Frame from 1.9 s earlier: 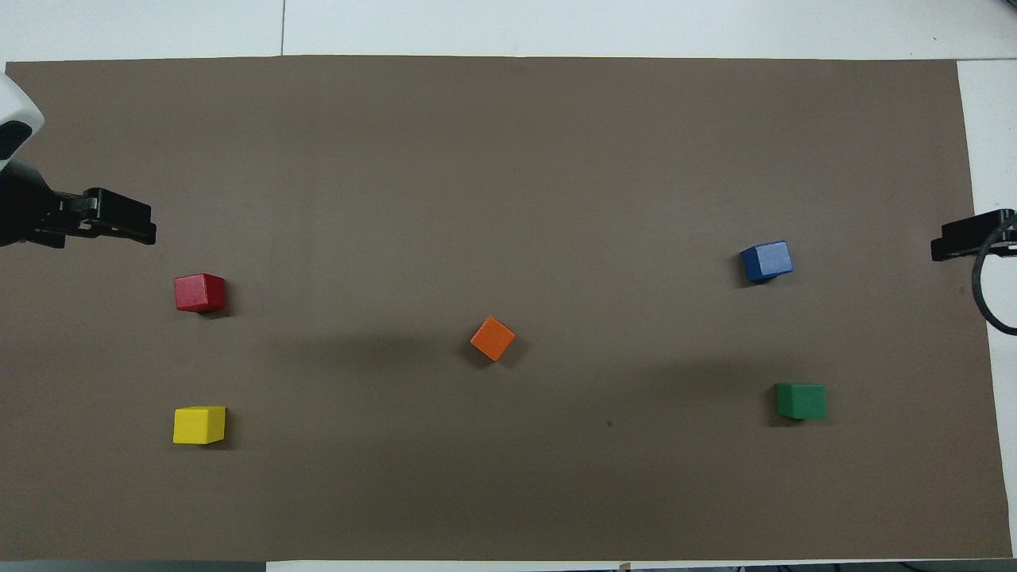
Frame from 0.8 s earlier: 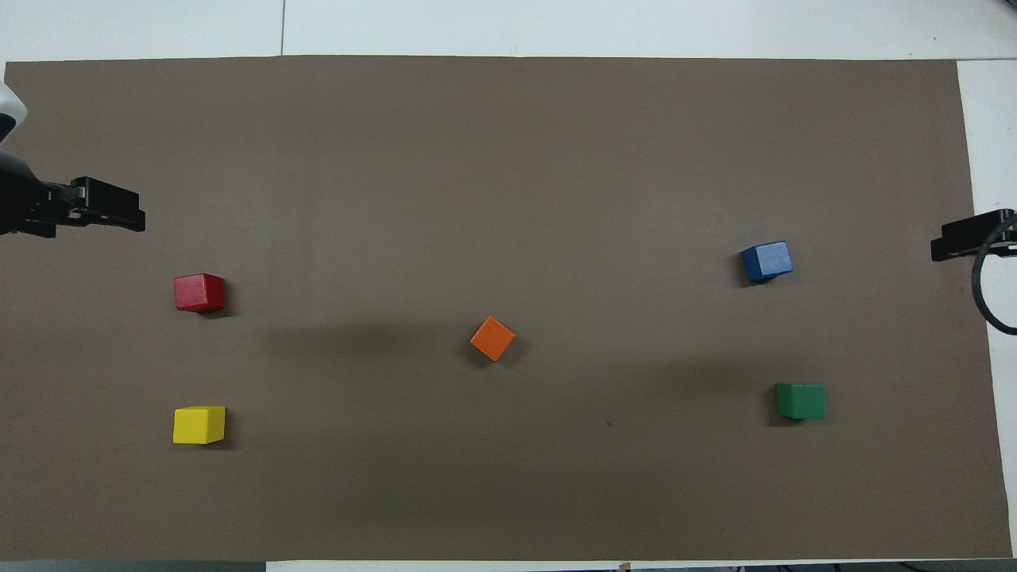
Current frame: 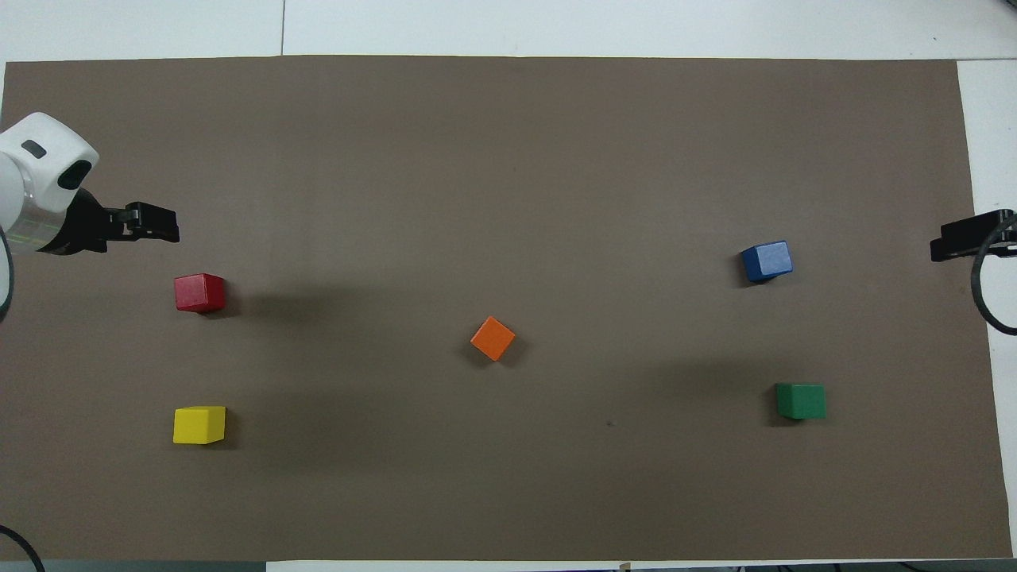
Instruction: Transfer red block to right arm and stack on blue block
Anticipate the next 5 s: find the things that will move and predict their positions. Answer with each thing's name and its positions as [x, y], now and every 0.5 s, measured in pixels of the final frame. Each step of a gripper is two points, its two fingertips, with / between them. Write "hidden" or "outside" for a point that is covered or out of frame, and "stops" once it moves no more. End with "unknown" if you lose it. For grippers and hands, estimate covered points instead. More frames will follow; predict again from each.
red block: [200, 292] [200, 292] [200, 292] [200, 292] [200, 292] [190, 284] [195, 267] [278, 250] [451, 286] [543, 324] [562, 314]
robot's left gripper: [169, 230]/[100, 240] [183, 252]/[120, 264] [204, 269]/[145, 283] [217, 277]/[160, 291] [227, 282]/[172, 295] [217, 283]/[185, 290] [209, 252]/[178, 267] [296, 226]/[273, 261] [460, 256]/[440, 304] [562, 302]/[552, 352] [566, 286]/[565, 336]
robot's right gripper: outside/[940, 250] outside/[932, 259] [1006, 281]/[923, 279] [993, 286]/[911, 284] [985, 287]/[903, 285] [985, 287]/[903, 285] [985, 287]/[903, 285] [980, 283]/[898, 280] [911, 275]/[845, 273] [827, 280]/[809, 285] [816, 344]/[845, 361]

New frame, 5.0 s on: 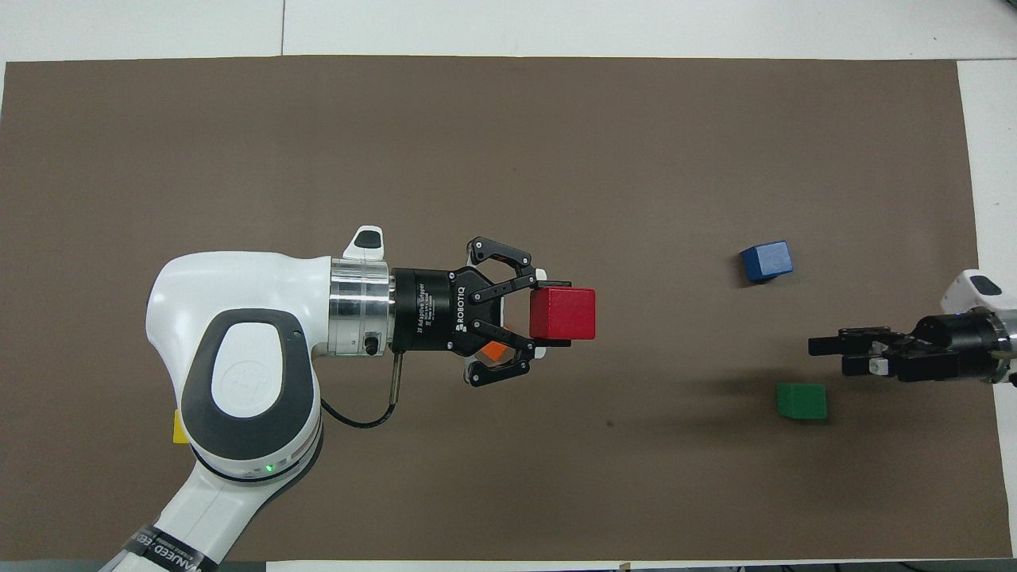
red block: [563, 313] [595, 310] [627, 333] [655, 346] [676, 343] stops
robot's left gripper: [567, 286]/[566, 335] [597, 283]/[602, 331] [630, 305]/[634, 352] [658, 317]/[661, 362] [680, 315]/[682, 359] [681, 315]/[683, 359] [680, 314]/[681, 358] [682, 317]/[683, 360] [684, 314]/[687, 358] stops
robot's right gripper: [813, 345]/[844, 362] [764, 337]/[815, 352] [734, 323]/[789, 338] [712, 320]/[766, 334] [688, 321]/[733, 325] [678, 326]/[721, 327] [685, 330]/[737, 333] [670, 314]/[722, 317] [650, 307]/[698, 309] stops

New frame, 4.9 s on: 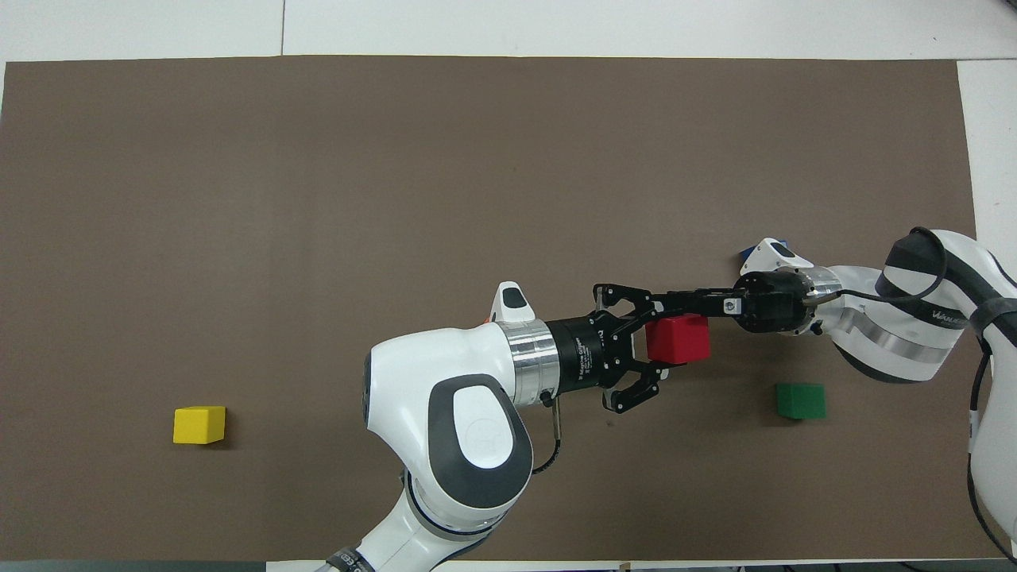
red block: [677, 338] [680, 331] [676, 327] [674, 324] [673, 324] [672, 322] [671, 317] [671, 315] [677, 293] [706, 233] [726, 210]
robot's left gripper: [680, 310]/[684, 353] [682, 302]/[687, 346] [681, 301]/[686, 344] [675, 295]/[680, 339] [675, 295]/[680, 339] [673, 285]/[680, 346] [650, 252]/[660, 330] [524, 179]/[530, 256] [439, 222]/[415, 286] [378, 258]/[328, 293] [296, 259]/[229, 273]
robot's right gripper: [654, 303]/[702, 306] [652, 305]/[700, 308] [651, 309]/[699, 311] [656, 310]/[684, 311] [656, 309]/[684, 311] [655, 309]/[684, 310] [655, 298]/[683, 300] [654, 303]/[681, 304] [659, 285]/[683, 284] [692, 229]/[711, 217] [714, 206]/[716, 188]

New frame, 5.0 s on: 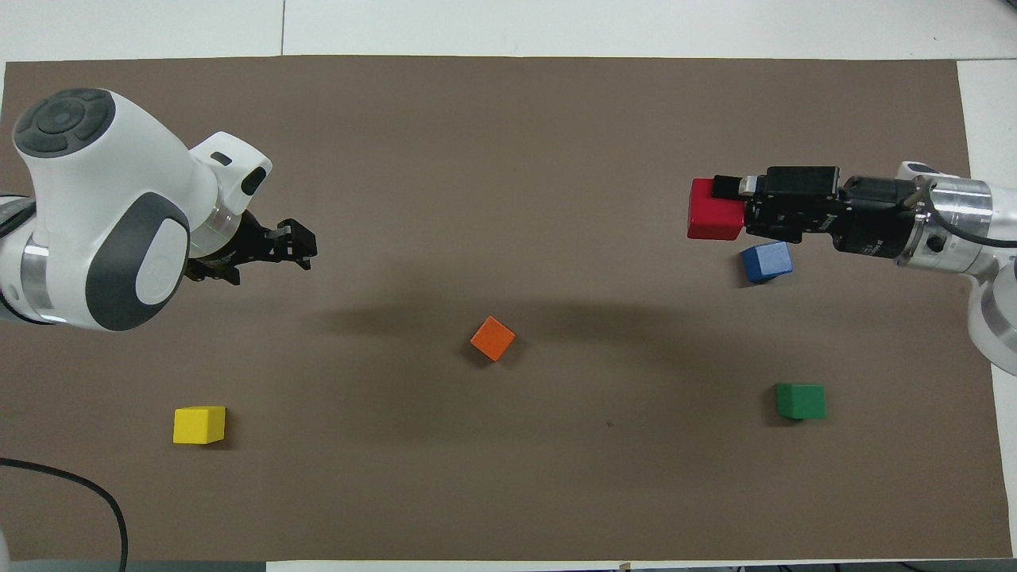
red block: [718, 210] [795, 216] [868, 224] [861, 237] [829, 232] [803, 241] [796, 247] [791, 250] [785, 254] stops
robot's left gripper: [304, 261]/[239, 275] [223, 257]/[147, 266] [211, 273]/[135, 282] [184, 280]/[102, 291] [186, 276]/[103, 286] [195, 273]/[111, 282] [188, 263]/[104, 273] [179, 261]/[95, 267] stops
robot's right gripper: [709, 208]/[713, 190] [795, 198]/[777, 186] [884, 214]/[849, 211] [878, 228]/[839, 229] [844, 205]/[806, 210] [817, 229]/[781, 233] [812, 232]/[777, 237] [806, 234]/[772, 239] [800, 237]/[766, 242] [795, 245]/[761, 250] [804, 245]/[771, 251]

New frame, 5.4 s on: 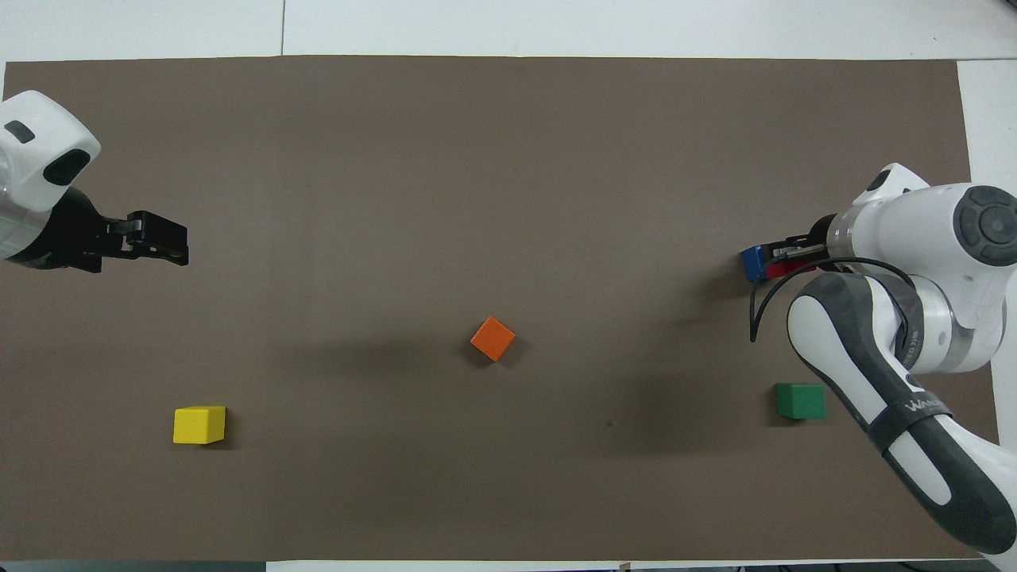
robot's right gripper: [803, 245]/[770, 251] [802, 244]/[769, 249] [798, 243]/[765, 249] [796, 243]/[763, 250] [797, 243]/[764, 249] [806, 242]/[759, 250] [814, 234]/[766, 241] [840, 225]/[787, 227] [905, 272]/[842, 276] [989, 268]/[915, 273] [984, 261]/[911, 265]

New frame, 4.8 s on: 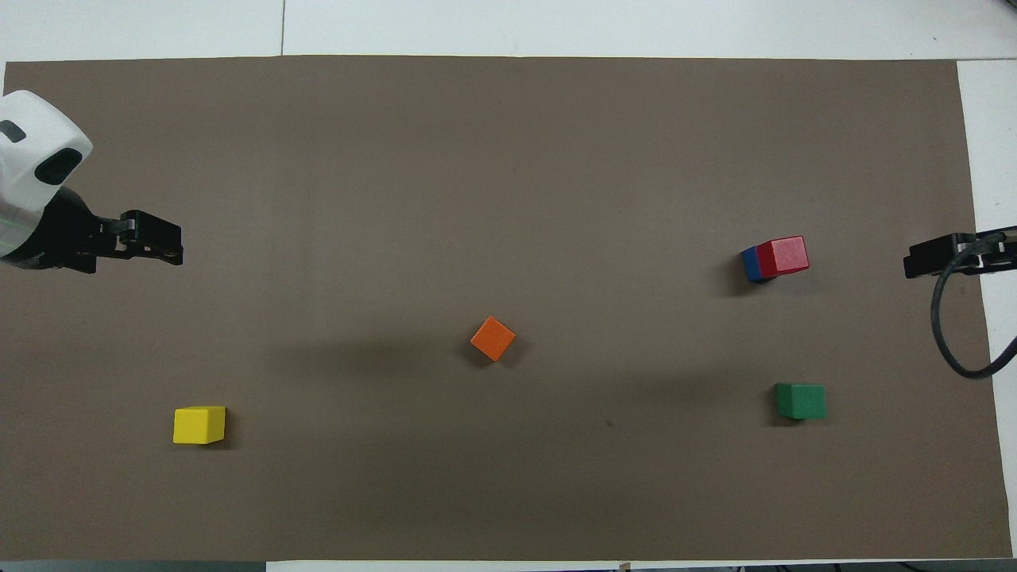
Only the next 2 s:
robot's right gripper: [987, 262]/[914, 267] [974, 262]/[902, 264] stops

